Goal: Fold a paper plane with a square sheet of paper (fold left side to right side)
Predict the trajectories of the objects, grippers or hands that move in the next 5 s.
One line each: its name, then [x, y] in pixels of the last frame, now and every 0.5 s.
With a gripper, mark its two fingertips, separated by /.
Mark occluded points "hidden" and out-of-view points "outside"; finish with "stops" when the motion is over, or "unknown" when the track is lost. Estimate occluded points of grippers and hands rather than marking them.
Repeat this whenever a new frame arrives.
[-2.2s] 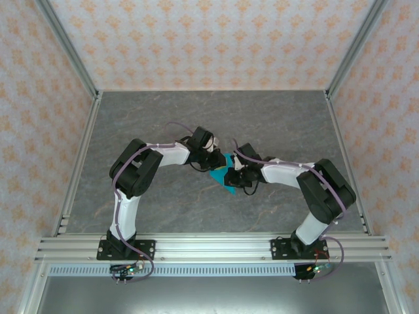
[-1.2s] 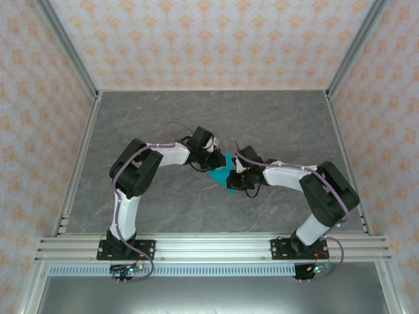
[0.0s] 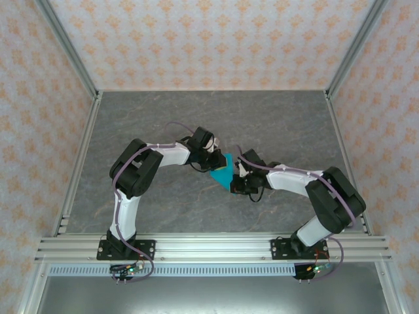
robot's left gripper: [224, 167]/[226, 166] [225, 167]/[226, 167] [225, 167]/[226, 167] [225, 167]/[226, 167] [224, 167]/[226, 166] [224, 162]/[224, 162] [231, 176]/[231, 176] [230, 180]/[230, 180] [229, 178]/[229, 178] [224, 169]/[224, 169] [219, 159]/[219, 159]
robot's right gripper: [233, 191]/[234, 191] [235, 194]/[236, 194] [240, 199]/[241, 199] [232, 185]/[232, 185] [233, 188]/[233, 188] stops

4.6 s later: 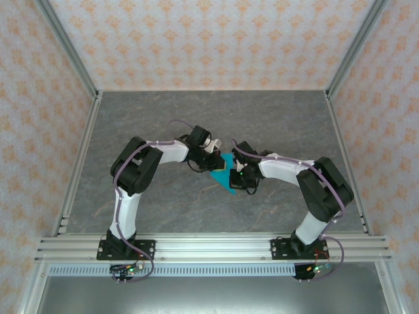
blue folded paper: [224, 170] [224, 170] [224, 170] [224, 170] [224, 170] [225, 159] [226, 142] [228, 137] [231, 141] [236, 150] [227, 159]
robot's left gripper: [224, 168]/[224, 168] [216, 155]/[216, 155] [210, 149]/[210, 148] [204, 149]/[210, 146] [218, 159]/[224, 156] [225, 154]/[225, 154] [222, 123]/[222, 123] [230, 124]/[230, 124] [228, 129]/[229, 128] [186, 129]/[199, 128] [141, 137]/[159, 133]
robot's right gripper: [234, 188]/[234, 188] [234, 188]/[234, 188] [233, 187]/[234, 187] [237, 169]/[248, 170] [247, 169]/[259, 171] [247, 167]/[265, 175] [238, 155]/[246, 161] [233, 144]/[235, 148] [235, 147]/[236, 147] [240, 155]/[240, 155] [230, 163]/[230, 163]

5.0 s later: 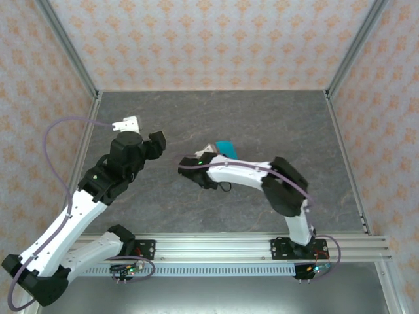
blue folded paper: [227, 159] [225, 169] [225, 172] [225, 174] [226, 174] [223, 175] [223, 175] [224, 176] stops
robot's left gripper: [141, 137]/[159, 133] [139, 139]/[158, 135] [172, 154]/[186, 148] [208, 165]/[219, 160] [216, 165]/[219, 163] [217, 157]/[217, 157] [219, 162]/[219, 162] [220, 163]/[220, 163] [219, 165]/[219, 165] [219, 166]/[219, 166] [198, 156]/[210, 156]
robot's right gripper: [230, 163]/[230, 163] [226, 175]/[228, 171] [214, 179]/[232, 170] [242, 165]/[262, 168] [250, 163]/[266, 171] [239, 165]/[250, 169] [233, 161]/[239, 164] [231, 165]/[233, 166] [232, 169]/[233, 169] [233, 171]/[233, 171] [233, 174]/[233, 174]

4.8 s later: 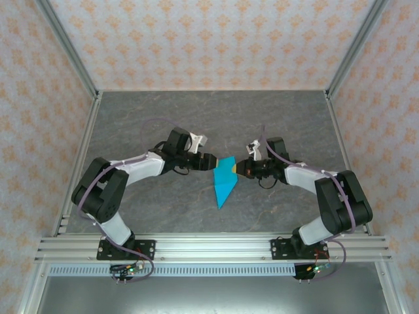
robot's left gripper: [208, 163]/[217, 164] [208, 167]/[219, 172] [221, 191]/[234, 198] [222, 191]/[233, 198] [223, 194]/[229, 197] [226, 195]/[227, 196] [229, 193]/[229, 193] [230, 188]/[230, 188] [230, 184]/[230, 184] stops
robot's right gripper: [233, 171]/[233, 171] [234, 172]/[234, 172] [235, 173]/[235, 173] [235, 174]/[235, 175] [235, 174]/[235, 174] [235, 174]/[237, 175] [250, 155]/[260, 160] [243, 170]/[251, 175] [234, 169]/[241, 173] [230, 173]/[236, 177] [227, 172]/[233, 175]

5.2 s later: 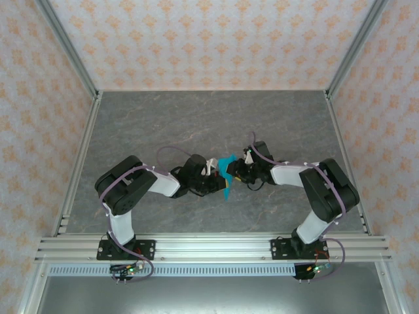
robot's left gripper: [228, 186]/[228, 186] [225, 187]/[228, 186] [216, 177]/[221, 175] [218, 175]/[222, 172] [221, 173]/[224, 171] [222, 173]/[224, 172] stops
robot's right gripper: [227, 172]/[233, 175] [227, 172]/[233, 175] [227, 172]/[233, 176] [228, 172]/[233, 175] [227, 172]/[233, 176] [227, 172]/[233, 175] [228, 169]/[234, 173] [228, 160]/[237, 168] [225, 159]/[234, 166] stops

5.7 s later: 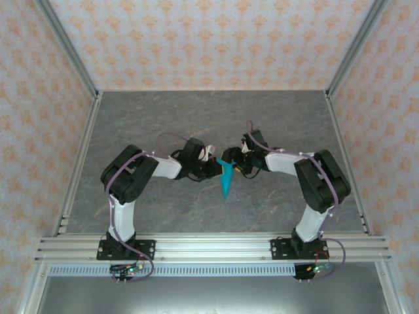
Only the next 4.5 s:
robot's left gripper: [223, 172]/[223, 172] [223, 172]/[223, 172] [223, 173]/[223, 173] [223, 173]/[223, 173] [221, 172]/[223, 171] [221, 170]/[222, 169] [231, 184]/[232, 183] [229, 186]/[231, 186] [227, 188]/[229, 188] [227, 189]/[227, 189]
robot's right gripper: [223, 160]/[233, 167] [231, 160]/[232, 161] [229, 167]/[230, 167] stops

